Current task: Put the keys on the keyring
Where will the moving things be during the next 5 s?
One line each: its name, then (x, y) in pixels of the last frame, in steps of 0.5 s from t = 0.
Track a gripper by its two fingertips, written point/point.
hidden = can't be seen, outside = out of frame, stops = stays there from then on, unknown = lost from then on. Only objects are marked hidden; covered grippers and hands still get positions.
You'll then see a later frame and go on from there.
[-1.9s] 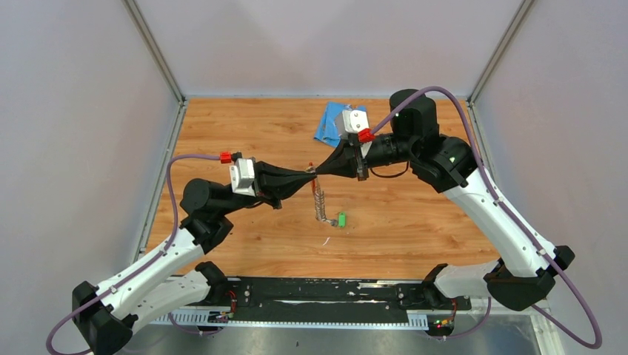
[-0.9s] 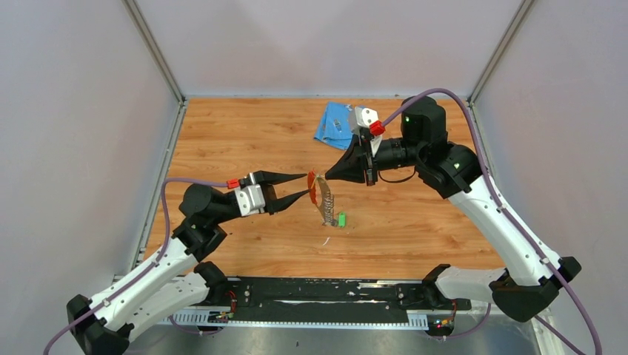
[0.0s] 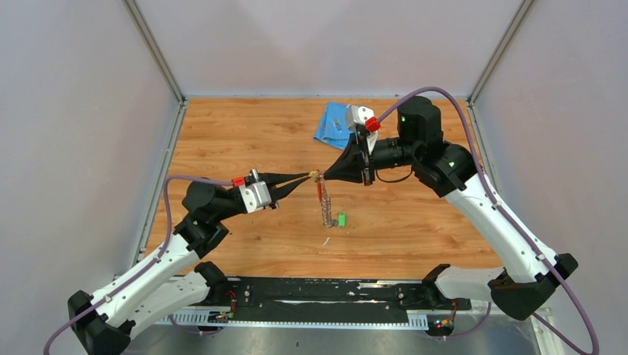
yellow-headed key: (312, 175) (308, 175) (308, 181) (311, 183) (312, 184) (318, 185) (320, 188) (315, 193) (313, 200) stops
robot's left gripper: (309, 173)/(310, 175) (303, 174)/(303, 174) (302, 183)/(307, 198) (308, 167)/(312, 185) (315, 174)/(316, 189) (319, 180)/(319, 181) (320, 180)/(320, 180) (318, 181)/(318, 181) (314, 189)/(314, 189) (313, 193)/(313, 193) (313, 191)/(312, 197)
robot's right gripper: (324, 175)/(324, 175) (322, 171)/(322, 171) (320, 170)/(320, 170) (320, 175)/(320, 175) (320, 177)/(320, 177) (320, 177)/(320, 177) (322, 182)/(321, 174) (324, 177)/(323, 159) (317, 191)/(315, 179) (316, 193)/(314, 183) (315, 192)/(315, 192)

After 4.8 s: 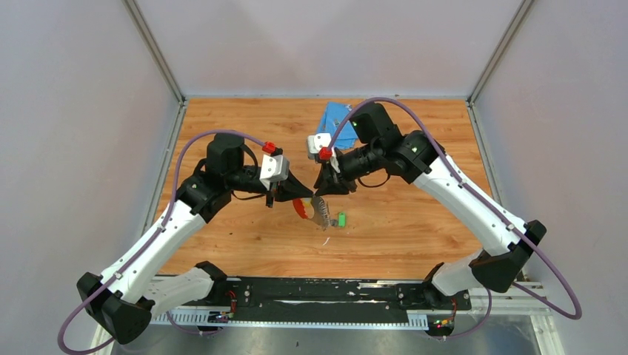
metal keyring holder with red handle: (313, 210) (316, 208) (313, 211) (310, 209) (308, 212) (309, 214) (315, 216) (320, 217) (316, 209) (312, 202) (308, 198)
robot's left gripper: (313, 195)/(313, 195) (308, 183)/(308, 203) (303, 177)/(305, 193) (301, 189)/(302, 192) (302, 195)/(302, 195) (301, 193)/(302, 203) (306, 190)/(307, 199) (308, 194)/(309, 200) (307, 196)/(307, 196) (311, 190)/(311, 190) (308, 186)/(308, 186)
robot's right gripper: (315, 194)/(314, 189) (317, 192)/(317, 192) (310, 195)/(310, 195) (306, 191)/(306, 191) (304, 191)/(304, 191) (304, 191)/(304, 191) (306, 193)/(306, 193) (309, 194)/(309, 194) (309, 195)/(309, 195) (309, 187)/(308, 175) (312, 190)/(312, 182)

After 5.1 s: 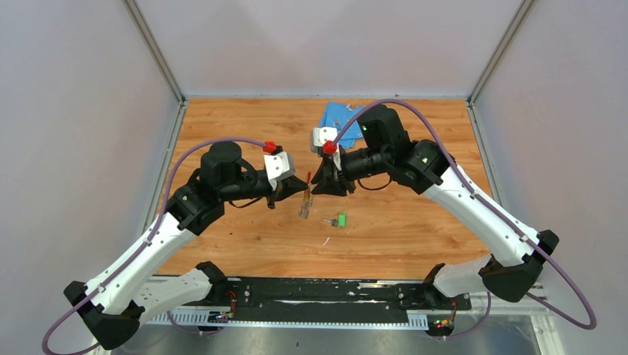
metal keyring holder with red handle: (307, 197) (309, 209) (313, 201) (317, 201) (312, 199) (314, 203) (309, 197) (304, 206) (308, 213) (313, 210) (313, 204)
robot's left gripper: (308, 186)/(308, 186) (308, 188)/(308, 188) (308, 189)/(308, 189) (305, 183)/(307, 193) (302, 189)/(306, 207) (300, 186)/(303, 201) (304, 188)/(306, 199) (305, 188)/(306, 189) (304, 191)/(304, 191) stops

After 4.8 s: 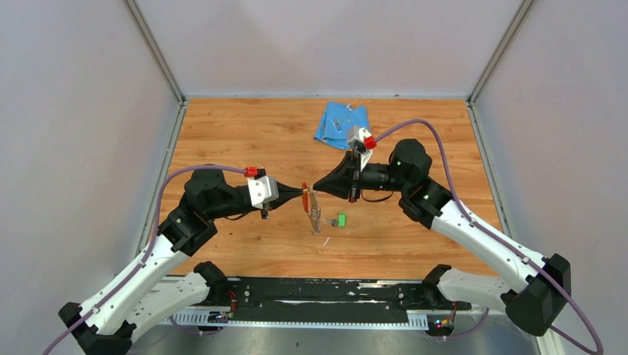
metal keyring holder with red handle: (312, 207) (316, 199) (316, 183) (312, 178) (307, 201) (307, 214) (309, 204) (312, 189) (328, 193) (323, 212) (317, 210)
yellow-headed key: (304, 191) (313, 189) (313, 178) (312, 175) (311, 207) (312, 228) (315, 221) (319, 207) (339, 205) (337, 219) (333, 221)
robot's left gripper: (303, 192)/(303, 192) (296, 183)/(305, 215) (303, 176)/(316, 205) (312, 181)/(312, 181) (304, 199)/(303, 199) (303, 216)/(303, 216) (307, 204)/(307, 205) (308, 196)/(299, 205) (291, 195)/(286, 227) (306, 181)/(308, 213) (304, 189)/(306, 210)
robot's right gripper: (313, 185)/(313, 185) (315, 175)/(315, 175) (314, 159)/(314, 159) (314, 159)/(314, 159) (322, 175)/(331, 150) (321, 189)/(330, 183) (315, 200)/(318, 199) (309, 188)/(309, 188) (334, 188)/(334, 188) (327, 212)/(327, 211) (321, 205)/(321, 205)

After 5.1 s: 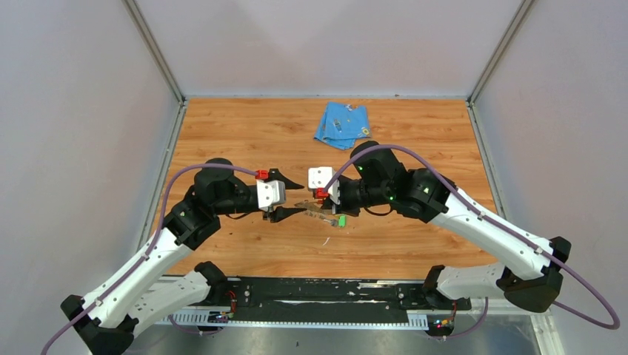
metal keyring holder with red handle: (316, 209) (318, 208) (318, 208) (317, 212) (315, 222) (312, 232) (315, 231) (314, 230) (311, 230) stops
yellow-headed key: (333, 221) (335, 227) (332, 229) (326, 228) hidden hidden hidden hidden (323, 239) hidden hidden
robot's left gripper: (304, 188)/(307, 208) (306, 198)/(306, 200) (306, 199)/(306, 199) (306, 199)/(306, 199) (305, 215)/(305, 215) (301, 227)/(301, 227) (301, 225)/(301, 225) (302, 225)/(302, 225) (303, 211)/(298, 238) (299, 206)/(299, 224) (304, 206)/(304, 219)
robot's right gripper: (321, 206)/(321, 205) (321, 203)/(321, 202) (321, 202)/(321, 202) (319, 205)/(319, 204) (316, 221)/(317, 205) (305, 216)/(303, 204) (303, 226)/(301, 216) (300, 223)/(299, 216) (301, 217)/(301, 217) (309, 210)/(309, 210) (311, 212)/(311, 212)

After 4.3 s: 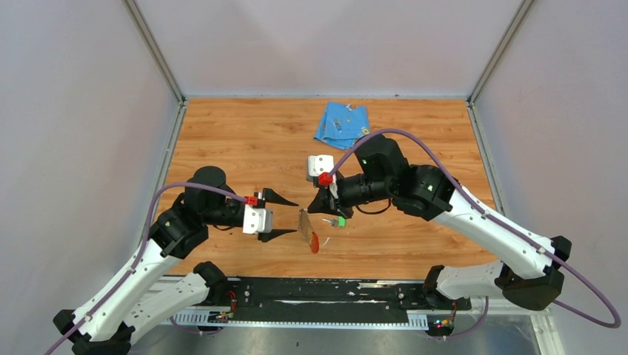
metal keyring holder with red handle: (308, 230) (308, 231) (309, 232) (309, 233) (305, 237) (301, 240) (300, 242) (303, 243) (312, 241) (317, 235) (321, 229)
yellow-headed key: hidden hidden hidden hidden hidden hidden hidden (298, 250) (316, 254) (322, 244) (329, 235)
robot's left gripper: (299, 206)/(297, 230) (304, 206)/(303, 220) (306, 211)/(305, 217) (305, 217)/(305, 218) (305, 229)/(305, 229) (301, 233)/(301, 233) (303, 230)/(303, 230) (304, 230)/(304, 230) (307, 225)/(307, 225) (311, 217)/(311, 217) (313, 202)/(306, 234)
robot's right gripper: (308, 210)/(308, 210) (312, 212)/(312, 212) (306, 215)/(306, 215) (305, 218)/(305, 218) (317, 224)/(317, 209) (329, 228)/(330, 211) (323, 227)/(322, 213) (321, 230)/(320, 215) (317, 226)/(316, 211) (312, 219)/(312, 219) (316, 211)/(316, 211)

